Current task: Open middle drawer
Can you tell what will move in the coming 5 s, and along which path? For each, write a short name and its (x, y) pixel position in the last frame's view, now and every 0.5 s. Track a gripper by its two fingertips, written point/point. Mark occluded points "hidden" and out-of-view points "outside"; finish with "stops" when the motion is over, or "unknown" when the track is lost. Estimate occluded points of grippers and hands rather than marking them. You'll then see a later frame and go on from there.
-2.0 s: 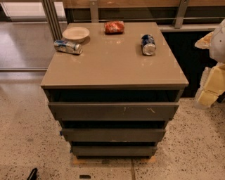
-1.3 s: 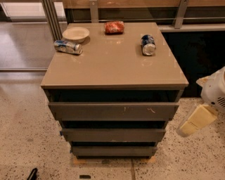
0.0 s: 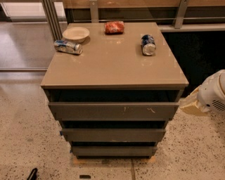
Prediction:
robot gripper: (181, 102)/(181, 108) (178, 116)/(177, 121) (170, 132)/(169, 136) (165, 139)/(164, 143) (162, 149)/(160, 152) (159, 159)/(157, 161) (161, 154)/(158, 157) (162, 153)/(160, 156) (162, 146)/(159, 148) (161, 139)/(159, 141) (161, 138)/(159, 139)

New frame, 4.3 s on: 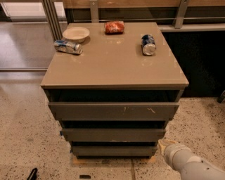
robot gripper: (161, 139)/(159, 141) (161, 138)/(159, 140) (161, 137)/(159, 139) (158, 133)/(156, 134) (155, 129)/(153, 130) (148, 125)/(146, 126) (146, 124)/(144, 125) (149, 123)/(147, 125) (151, 121)/(149, 123) (149, 122)/(147, 124) (147, 122)/(145, 124)

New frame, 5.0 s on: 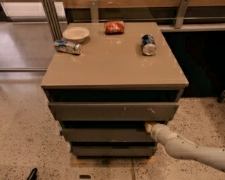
robot gripper: (147, 122)/(145, 124) (149, 124)/(147, 126) (149, 126)/(148, 128) (151, 128)/(150, 130) (151, 129)/(150, 132) (150, 130)/(150, 133) (148, 135)/(148, 137) (148, 131)/(148, 134) (150, 126)/(149, 129) (151, 123)/(150, 126) (152, 123)/(151, 126)

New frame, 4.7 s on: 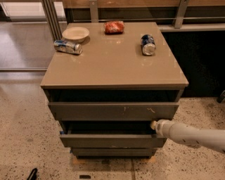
gray drawer: (113, 136) (113, 136) (113, 136) (113, 136) (113, 137) (113, 138) (113, 140) (113, 142) (113, 144) (113, 148) (113, 151)
robot gripper: (152, 123)/(150, 126) (153, 123)/(151, 126) (153, 123)/(152, 127) (152, 127)/(151, 130) (151, 130)/(150, 133) (150, 133)/(149, 136) (150, 136)/(148, 139) (150, 139)/(149, 143) (150, 143)/(149, 147) (149, 149)/(148, 154) (148, 156)/(147, 161)

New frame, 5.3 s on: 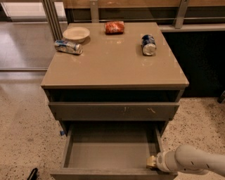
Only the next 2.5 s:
robot gripper: (147, 161)/(147, 165) (150, 161)/(149, 165) (152, 155)/(151, 158) (154, 147)/(153, 150) (153, 143)/(152, 147) (150, 143)/(150, 147)

